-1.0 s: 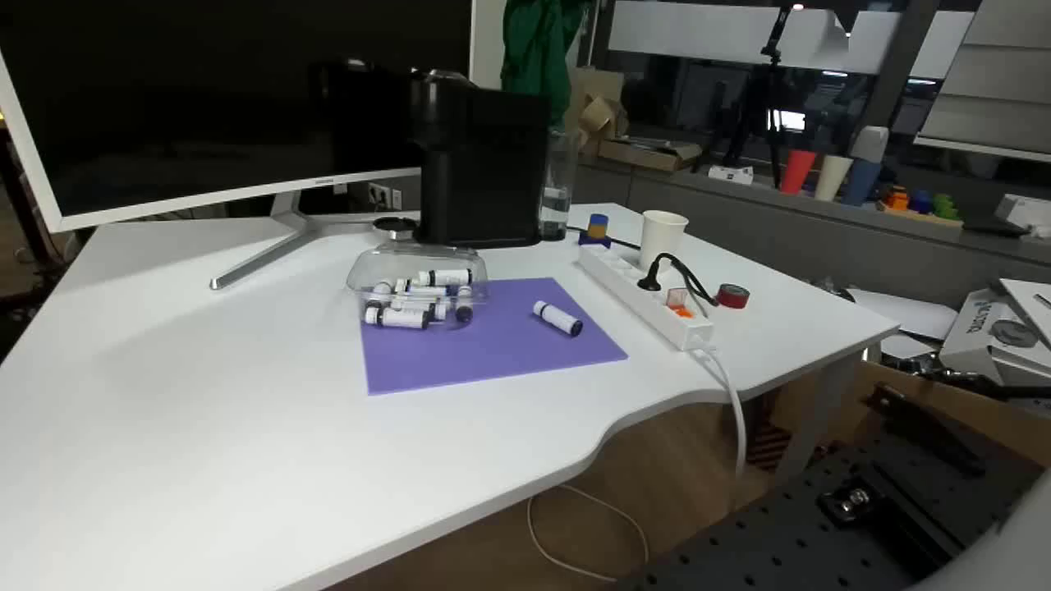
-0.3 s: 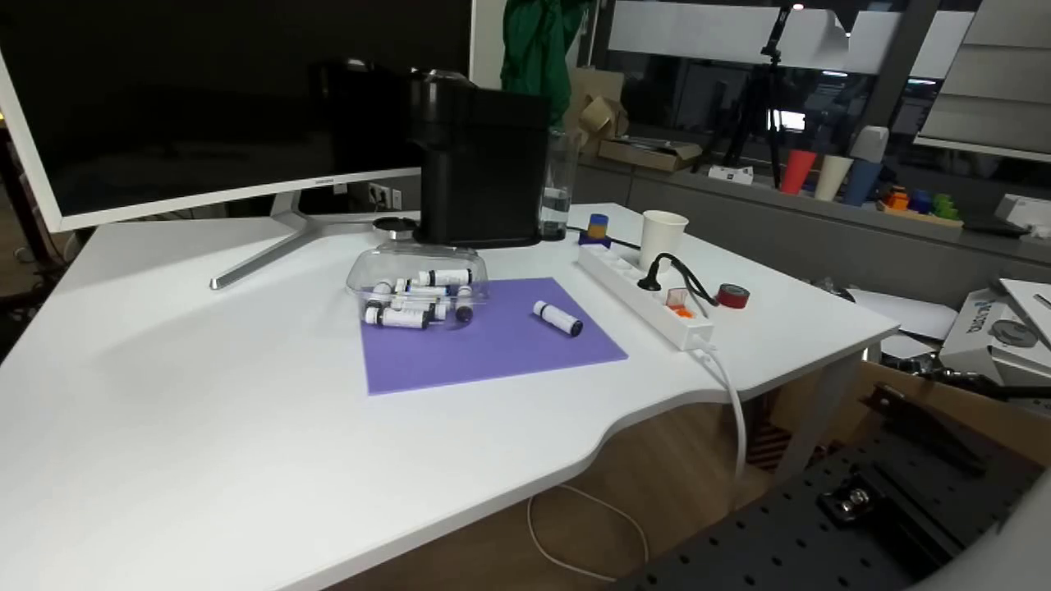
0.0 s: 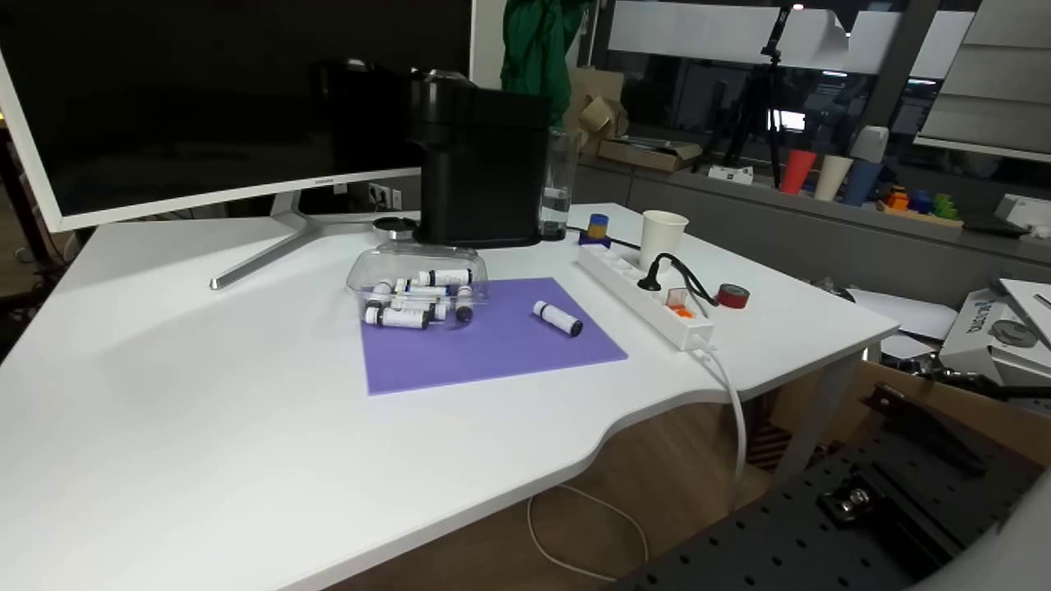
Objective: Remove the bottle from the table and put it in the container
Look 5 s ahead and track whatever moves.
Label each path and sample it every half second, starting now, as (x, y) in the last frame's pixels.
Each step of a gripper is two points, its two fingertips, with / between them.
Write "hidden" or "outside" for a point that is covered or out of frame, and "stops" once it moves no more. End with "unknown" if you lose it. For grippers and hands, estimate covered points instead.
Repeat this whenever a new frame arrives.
small dark bottle with white label and cap: (557, 318) (557, 318) (557, 318) (557, 318) (557, 318) (557, 318) (557, 318) (557, 318) (556, 317) (547, 293) (509, 229)
gripper: outside (539, 38)/(461, 22) (567, 122)/(507, 128) (565, 124)/(504, 131) (609, 200)/(556, 211) (618, 258)/(570, 273) (608, 284)/(561, 301) (590, 304)/(546, 322) (575, 319)/(549, 330) (556, 297)/(544, 302) (517, 221)/(505, 226)

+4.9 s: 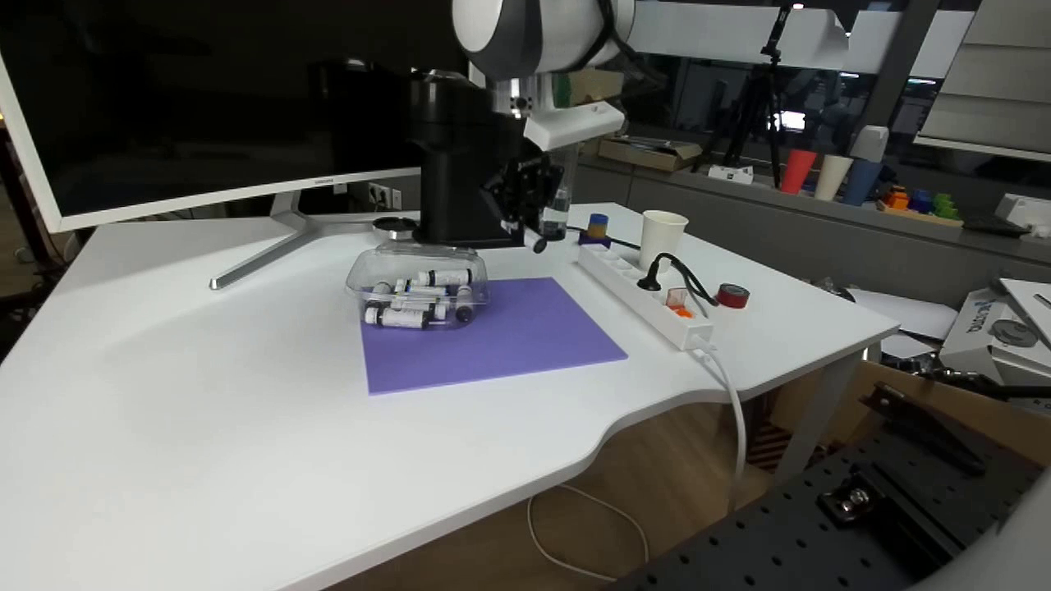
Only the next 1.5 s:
small dark bottle with white label and cap: (524, 235) (470, 215) (451, 245) (447, 297)
gripper: (531, 236)/(519, 241) (477, 214)/(463, 219) (459, 242)/(445, 248) (465, 266)/(439, 277)

